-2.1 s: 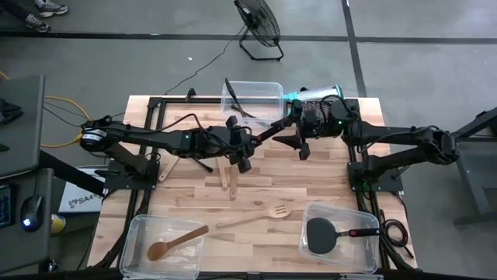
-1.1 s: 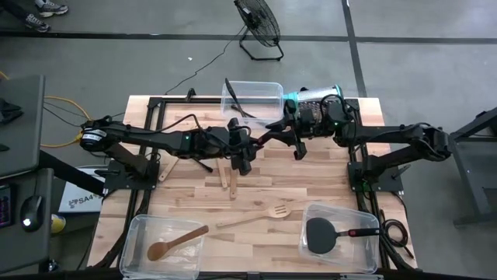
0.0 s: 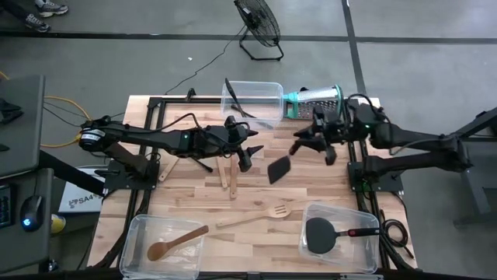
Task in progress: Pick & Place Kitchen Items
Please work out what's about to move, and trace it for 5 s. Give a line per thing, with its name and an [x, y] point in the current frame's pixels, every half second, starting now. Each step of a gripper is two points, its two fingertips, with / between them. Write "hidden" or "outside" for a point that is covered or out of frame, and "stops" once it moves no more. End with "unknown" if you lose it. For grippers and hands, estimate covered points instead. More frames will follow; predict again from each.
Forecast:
black rectangular spatula: [289, 159] [307, 173] [325, 188] [338, 201] [332, 209] [331, 218] [332, 228] [336, 234] [342, 234] stops
robot's right gripper: [295, 140]/[293, 136] [321, 155]/[318, 150] [339, 164]/[335, 160] [339, 173]/[337, 170] [330, 187]/[328, 183] [327, 201]/[327, 196] [328, 215]/[327, 210] [332, 227]/[331, 218] [350, 230]/[347, 222] [357, 215]/[353, 207] [341, 178]/[339, 170]

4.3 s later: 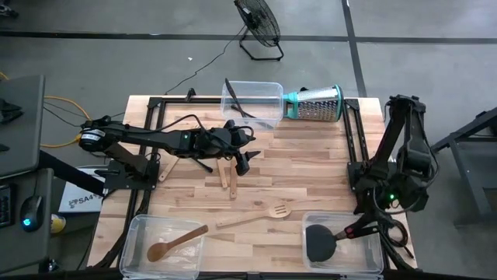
robot's left gripper: [256, 137]/[261, 149] [254, 136]/[260, 147] [238, 127]/[248, 135] [226, 134]/[233, 142] [219, 132]/[224, 141] [218, 133]/[222, 142] [209, 139]/[211, 149] [200, 144]/[197, 154] [193, 150]/[188, 160] [195, 150]/[189, 159] [197, 151]/[190, 160]
robot's right gripper: [358, 224]/[355, 215] [347, 196]/[344, 187] [341, 162]/[340, 155] [339, 152]/[339, 145] [337, 148]/[337, 141] [323, 154]/[324, 146] [300, 156]/[301, 149] [289, 153]/[291, 146] stops

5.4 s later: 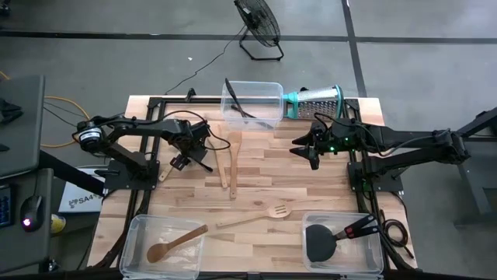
black plastic knife: [192, 157] [192, 157] [193, 156] [193, 156] [193, 156] [194, 156] [198, 150] [211, 135] [225, 121] [238, 113] [252, 105]
robot's left gripper: [197, 152]/[191, 160] [196, 154]/[193, 159] [195, 156]/[195, 157] [196, 156]/[195, 157] [196, 157]/[195, 158] [196, 156]/[195, 157] [201, 150]/[200, 151] [213, 135]/[212, 136] [232, 114]/[231, 116] [252, 100]/[252, 102] [253, 102]/[253, 104]
robot's right gripper: [289, 150]/[291, 143] [289, 149]/[291, 142] [288, 148]/[290, 140] [288, 144]/[288, 137] [304, 147]/[303, 140] stops

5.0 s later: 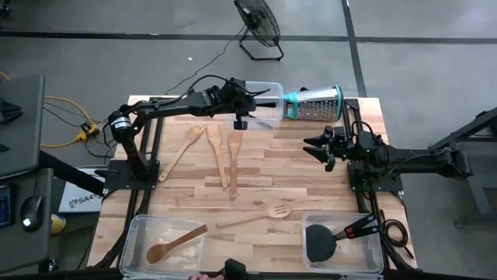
robot's left gripper: [253, 102]/[253, 104] [253, 101]/[253, 105] [253, 100]/[253, 101] [258, 84]/[258, 84] [244, 89]/[244, 89] [211, 101]/[211, 101] [188, 128]/[189, 128] [179, 139]/[188, 143] [181, 145]/[188, 150] [182, 141]/[192, 146] [179, 144]/[190, 148]

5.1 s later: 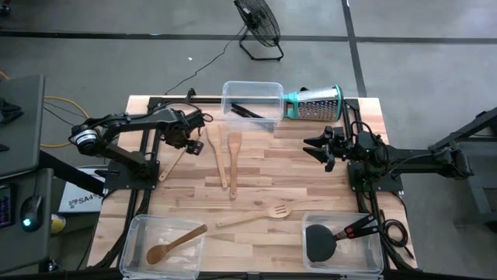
wooden fork: [182, 152] [182, 152] [182, 152] [181, 151] [180, 150] [180, 143] [184, 134] [187, 128] [190, 124] [192, 119] [192, 119]
robot's left gripper: [179, 145]/[190, 149] [178, 147]/[188, 151] [177, 152]/[185, 155] [178, 153]/[181, 154] [182, 148]/[184, 150] [179, 140]/[182, 142] [184, 133]/[185, 134] [193, 135]/[193, 138] [195, 131]/[193, 133] [195, 123]/[193, 125] [195, 123]/[192, 125]

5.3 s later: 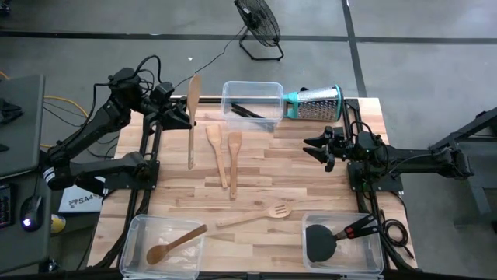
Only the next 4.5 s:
wooden fork: [192, 119] [187, 121] [186, 127] [197, 150] [208, 173] [199, 195] [189, 211] [183, 220] [177, 229] [175, 231]
robot's left gripper: [195, 123]/[192, 125] [193, 125]/[190, 127] [187, 128]/[185, 129] [210, 152]/[208, 154] [209, 176]/[208, 178] [200, 196]/[199, 199] [191, 210]/[190, 214] [182, 228]/[182, 232] [177, 232]/[178, 236] [175, 229]/[176, 233]

